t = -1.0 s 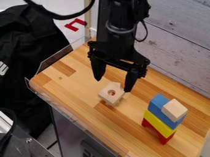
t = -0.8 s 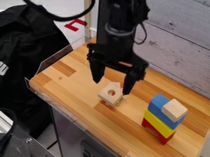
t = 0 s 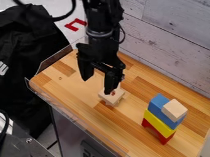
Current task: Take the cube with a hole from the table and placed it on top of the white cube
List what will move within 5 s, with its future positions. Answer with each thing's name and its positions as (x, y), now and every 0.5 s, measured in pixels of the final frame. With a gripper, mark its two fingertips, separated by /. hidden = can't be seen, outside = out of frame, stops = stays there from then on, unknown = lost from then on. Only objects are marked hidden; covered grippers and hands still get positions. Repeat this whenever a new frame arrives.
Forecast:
black robot gripper: (85, 80)/(107, 94) (98, 78)/(118, 91) (100, 81)/(119, 94) (98, 87)/(118, 100) (97, 89)/(117, 101) (97, 88)/(117, 100) (97, 89)/(118, 101) (98, 90)/(119, 101) (99, 90)/(120, 102) (99, 93)/(118, 103) (98, 95)/(117, 104)

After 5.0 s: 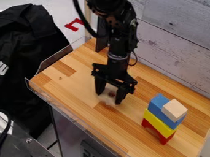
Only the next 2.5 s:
wooden block with a hole: (111, 95) (132, 73) (162, 74) (167, 85) (172, 95) (177, 104)
black robot gripper: (98, 95)/(117, 104) (118, 71)/(140, 83) (146, 69)/(169, 86) (152, 80)/(174, 96) (157, 90)/(179, 107) (161, 98)/(183, 115)

